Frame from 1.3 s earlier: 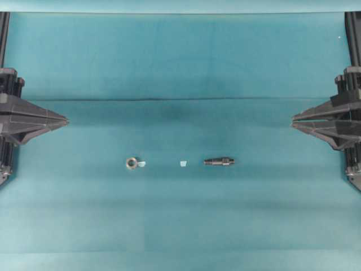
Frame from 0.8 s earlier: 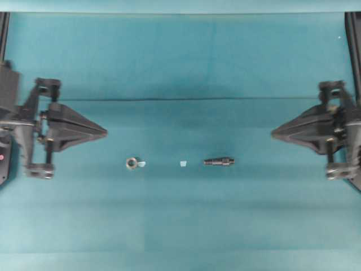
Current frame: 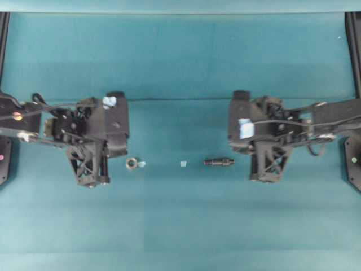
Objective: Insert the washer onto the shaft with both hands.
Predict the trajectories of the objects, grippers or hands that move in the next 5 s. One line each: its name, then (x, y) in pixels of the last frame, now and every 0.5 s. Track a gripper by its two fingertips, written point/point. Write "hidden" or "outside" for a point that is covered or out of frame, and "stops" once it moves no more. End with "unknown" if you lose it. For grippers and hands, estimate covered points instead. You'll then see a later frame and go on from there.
robot's left gripper: (128, 151)/(128, 152) (131, 147)/(132, 162) (130, 142)/(131, 175) (133, 145)/(135, 177) (133, 149)/(134, 180) (132, 151)/(133, 182) (133, 151)/(134, 182) (132, 146)/(134, 177) stops
robot's right gripper: (235, 148)/(235, 148) (231, 159)/(232, 136) (227, 169)/(229, 134) (224, 174)/(225, 140) (224, 177)/(224, 143) stops

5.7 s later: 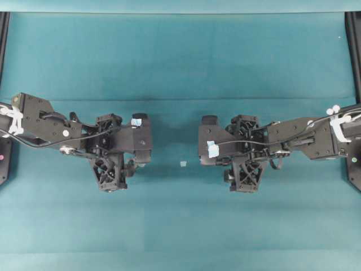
metal washer: (131, 163) (131, 162) (134, 162) (141, 161) (154, 158) (166, 158) (177, 163) (187, 168) (187, 169) (192, 169) (196, 170)
dark metal shaft: (219, 161) (219, 161) (218, 158) (216, 157) (216, 163) (215, 169) (210, 171) (205, 171) stops
robot's left gripper: (134, 150)/(135, 173) (134, 155)/(135, 168) (134, 156)/(135, 169) (141, 154)/(142, 167) (158, 149)/(159, 163) (168, 147)/(168, 161) (178, 155)/(179, 169) (188, 160)/(188, 174) (188, 161)/(188, 175) (192, 162)/(193, 176) (197, 163)/(197, 177)
robot's right gripper: (224, 169)/(224, 152) (225, 158)/(225, 155) (226, 158)/(226, 154) (222, 156)/(222, 152) (220, 166)/(220, 162) (223, 172)/(223, 168) (215, 174)/(215, 170) (210, 174)/(210, 170) (207, 173)/(207, 169) stops

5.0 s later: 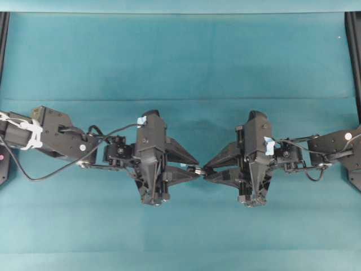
robot's left gripper: (197, 162)/(198, 176) (201, 164)/(202, 177) (205, 163)/(206, 177) (205, 162)/(206, 175) (206, 149)/(209, 184) (189, 143)/(191, 179) (152, 140)/(153, 176) (139, 140)/(139, 176) stops

